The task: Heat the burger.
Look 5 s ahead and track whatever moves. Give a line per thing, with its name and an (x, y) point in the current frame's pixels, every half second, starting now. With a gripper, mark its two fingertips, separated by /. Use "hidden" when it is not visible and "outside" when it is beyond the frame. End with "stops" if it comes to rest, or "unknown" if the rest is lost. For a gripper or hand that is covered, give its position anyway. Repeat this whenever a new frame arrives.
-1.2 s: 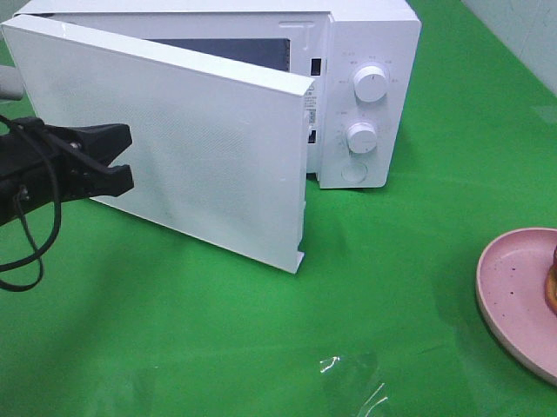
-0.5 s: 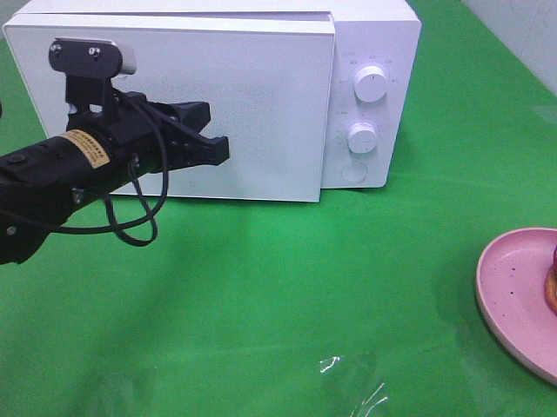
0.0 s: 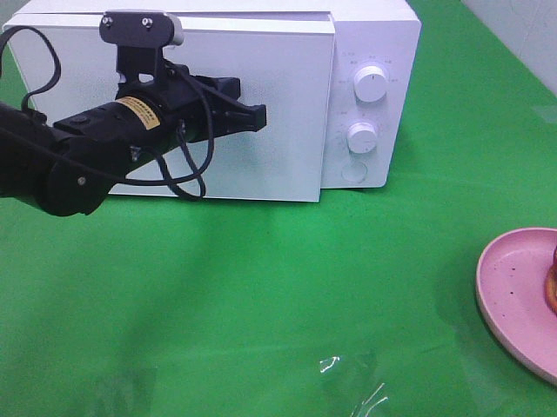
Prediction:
black robot gripper: (239, 88)/(265, 116) (273, 87)/(299, 116) (290, 90)/(318, 121) (307, 121)/(319, 145) (297, 190)/(296, 233) (205, 207)/(197, 262) (37, 122)/(45, 191) outside outside outside outside

